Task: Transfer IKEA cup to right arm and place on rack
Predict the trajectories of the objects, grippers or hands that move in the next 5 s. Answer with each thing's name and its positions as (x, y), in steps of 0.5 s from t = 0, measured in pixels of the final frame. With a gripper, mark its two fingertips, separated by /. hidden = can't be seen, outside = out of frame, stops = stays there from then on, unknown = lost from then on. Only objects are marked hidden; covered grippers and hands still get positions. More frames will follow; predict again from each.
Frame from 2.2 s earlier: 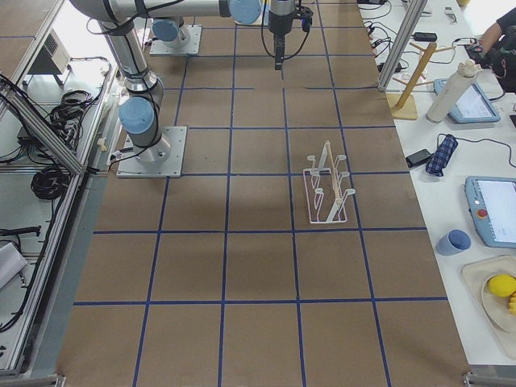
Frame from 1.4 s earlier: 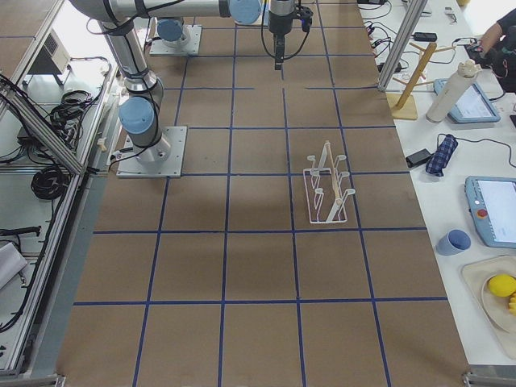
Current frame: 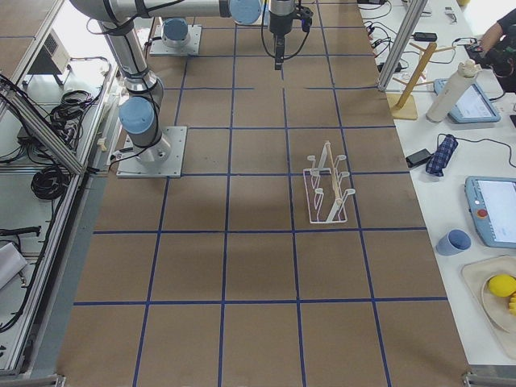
robot's left gripper: outside outside outside outside outside/(270, 2) (274, 0)/(269, 5) (272, 3)/(271, 3) outside outside outside (285, 8)/(285, 7)

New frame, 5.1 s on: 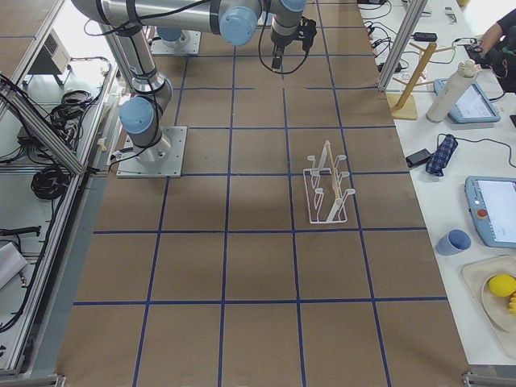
robot's left gripper: (284, 11)/(284, 10) (282, 22)/(282, 21) (277, 23)/(277, 23) (275, 22)/(276, 22) (275, 23)/(275, 22) (275, 23)/(275, 23) (275, 23)/(275, 22) (275, 23)/(275, 22) (275, 24)/(276, 20) (273, 28)/(277, 15) (277, 25)/(283, 10)
robot's right gripper: (279, 43)/(275, 67) (287, 25)/(277, 51) (290, 22)/(272, 43) (294, 27)/(270, 37) (294, 20)/(270, 29) (292, 17)/(269, 26) (291, 16)/(269, 25) (290, 16)/(273, 23) (291, 15)/(274, 22) (291, 16)/(275, 23) (296, 18)/(279, 25)

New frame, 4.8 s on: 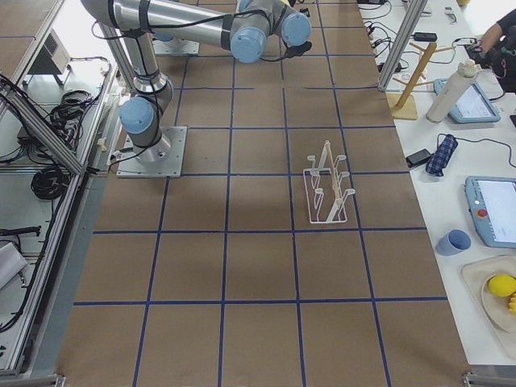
yellow cup: (281, 7) (279, 33) (277, 59) (282, 86) (294, 113) (302, 137) (309, 146) (314, 151) (313, 156) (311, 163) (310, 166)
robot's left gripper: (275, 26)/(280, 12) (281, 25)/(288, 9) (285, 24)/(293, 13) (293, 10)/(300, 9) outside outside outside outside stops
robot's right gripper: (293, 17)/(277, 24) (301, 24)/(285, 32) (295, 50)/(281, 61) (293, 81)/(285, 94) (305, 102)/(303, 116) (312, 126)/(313, 140) (320, 138)/(322, 152) (322, 140)/(324, 154) (321, 145)/(322, 160) (320, 140)/(322, 160) (312, 110)/(315, 129)

